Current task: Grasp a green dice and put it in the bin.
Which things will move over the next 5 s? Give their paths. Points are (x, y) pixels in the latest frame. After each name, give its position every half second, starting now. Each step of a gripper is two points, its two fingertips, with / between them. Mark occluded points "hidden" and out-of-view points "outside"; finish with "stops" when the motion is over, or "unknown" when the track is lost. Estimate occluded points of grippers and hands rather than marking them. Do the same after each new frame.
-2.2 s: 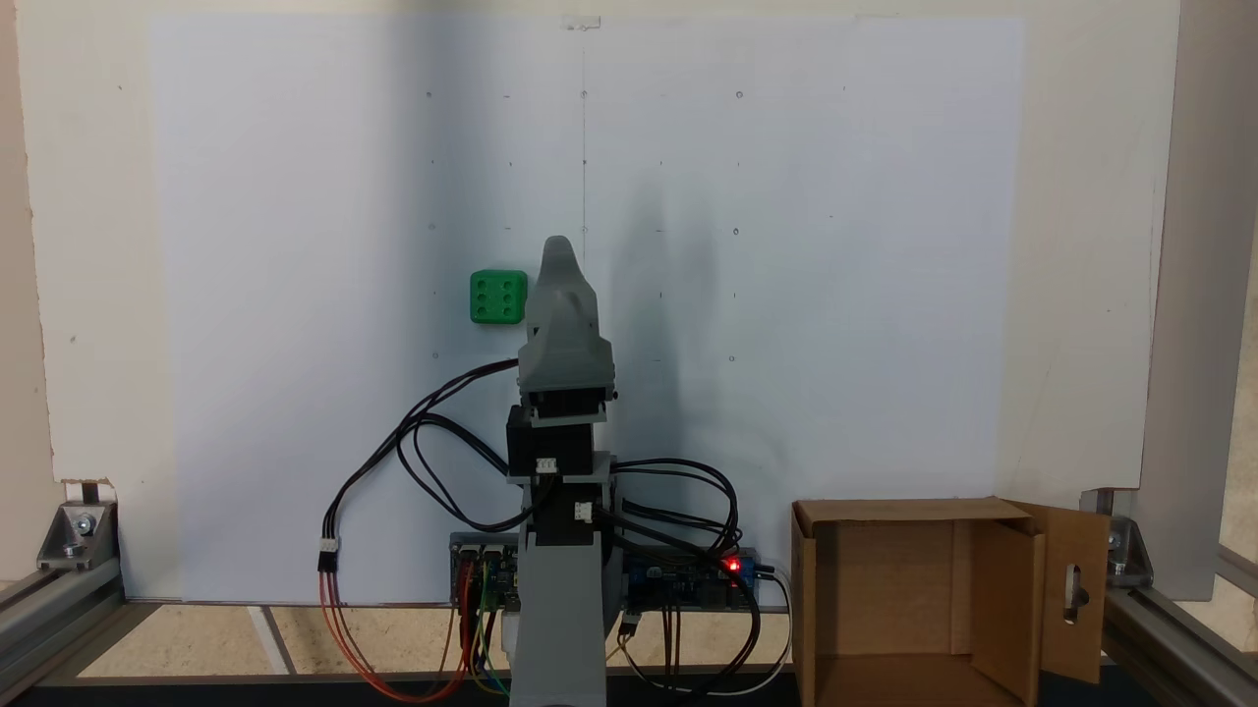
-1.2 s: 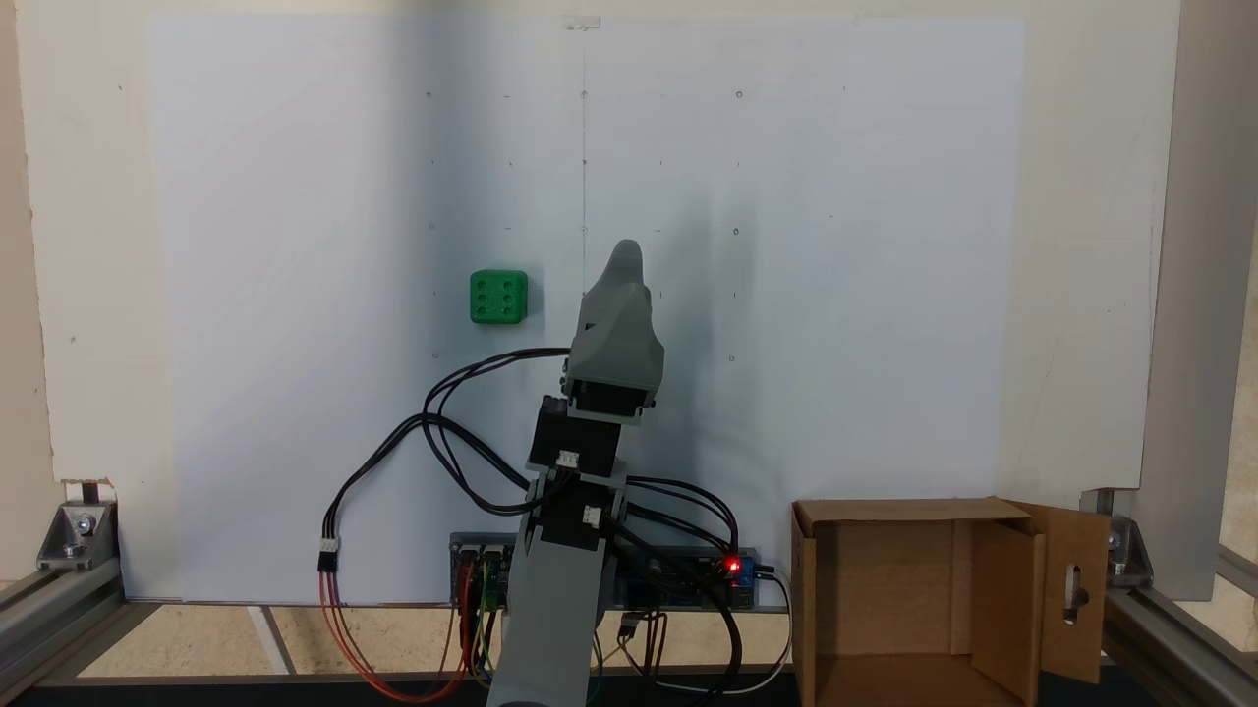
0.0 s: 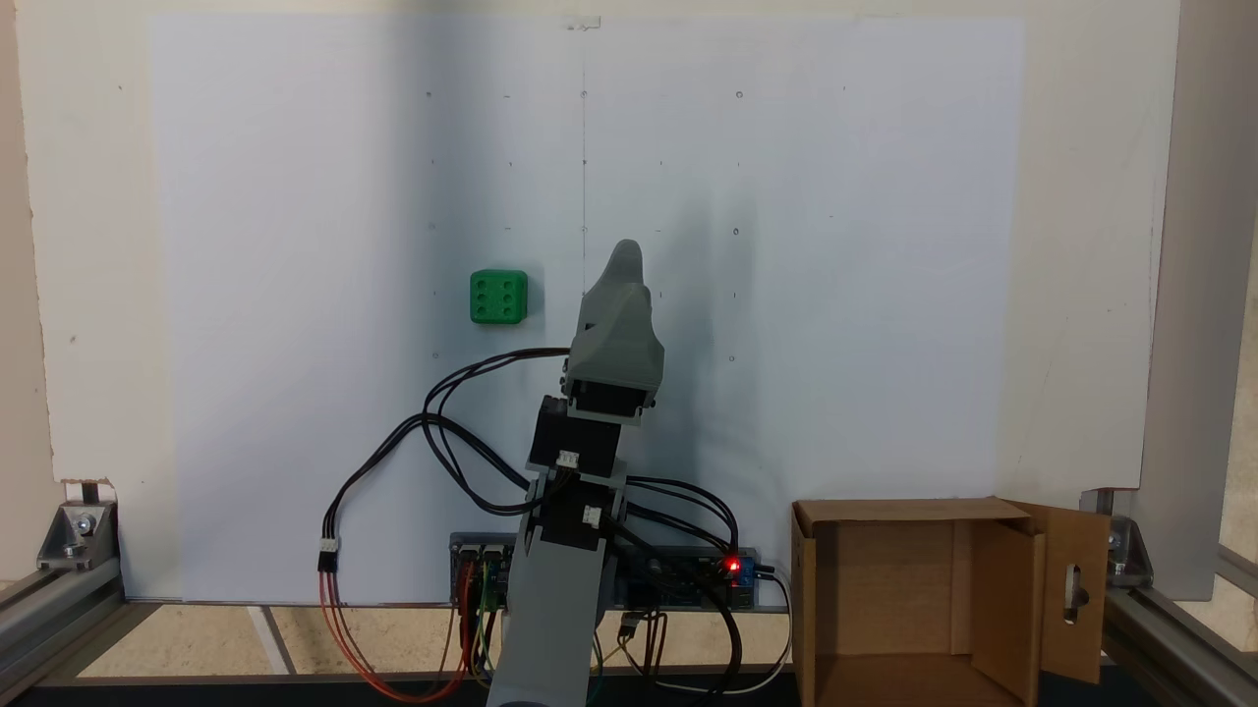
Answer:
grey robot gripper: (629, 242)/(627, 249) (623, 240)/(621, 247) (611, 192)/(606, 232) (562, 213)/(563, 282) (522, 265)/(524, 354) (498, 267)/(501, 366) (469, 243)/(477, 349) (469, 238)/(475, 342) (489, 244)/(487, 344) (502, 246)/(495, 344) (508, 249)/(497, 345)

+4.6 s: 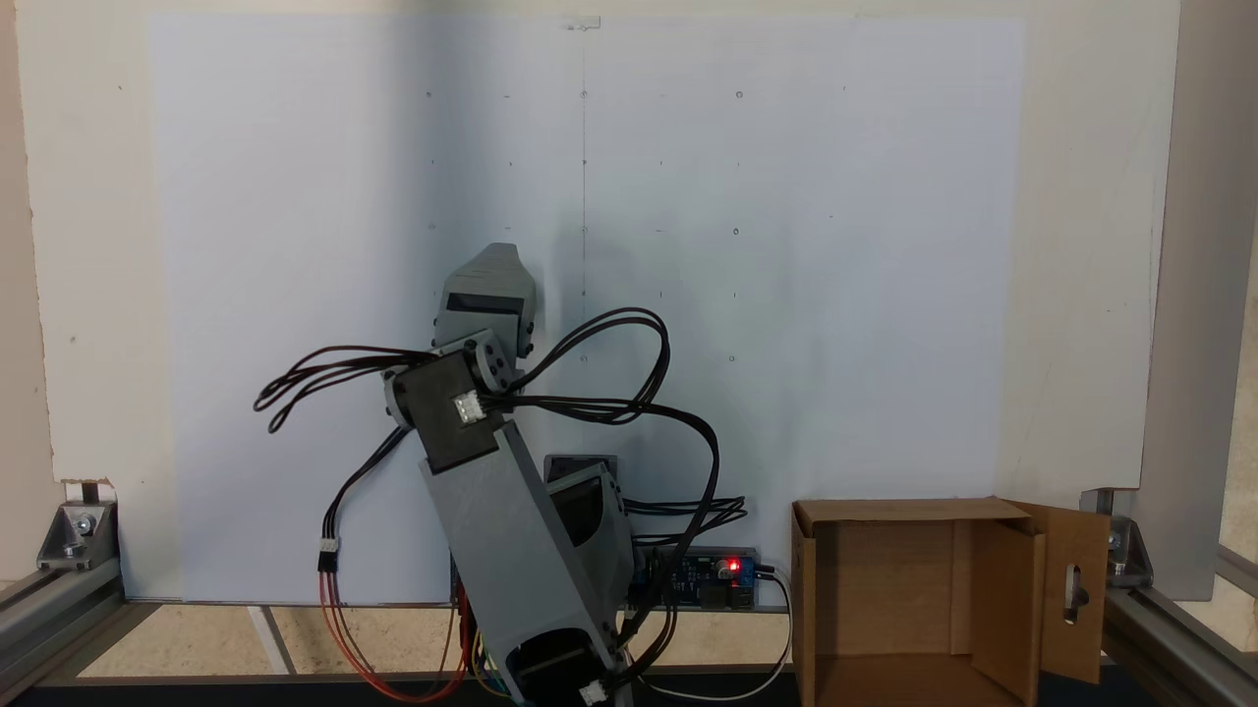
green dice: hidden hidden hidden hidden (497, 297) hidden hidden hidden hidden hidden (698, 303)
grey robot gripper: (503, 245)/(495, 344) (509, 249)/(497, 346) (507, 247)/(495, 344) (501, 241)/(494, 338) (496, 234)/(492, 332) (497, 233)/(494, 327) (503, 236)/(497, 326) (505, 251)/(498, 325) (502, 270)/(496, 324) (535, 266)/(522, 320) (730, 278)/(698, 324)

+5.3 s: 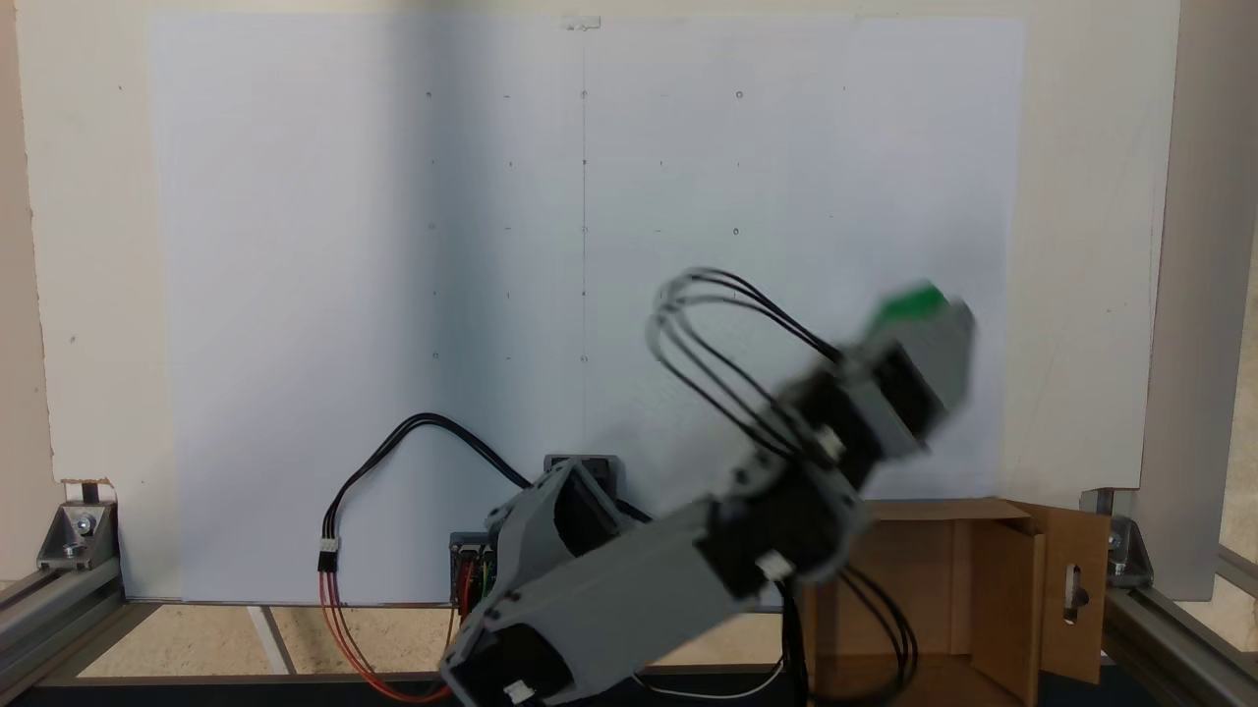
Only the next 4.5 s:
green dice: (914, 318) (904, 411) (893, 503) (884, 577) hidden hidden hidden (889, 575) stops
grey robot gripper: (961, 304)/(910, 338) (945, 405)/(891, 432) (929, 505)/(872, 526) (933, 573)/(870, 591) (1020, 511)/(934, 543) (977, 418)/(897, 467) (741, 281)/(708, 350) (559, 173)/(562, 251) (587, 187)/(585, 234) (582, 214)/(582, 236)

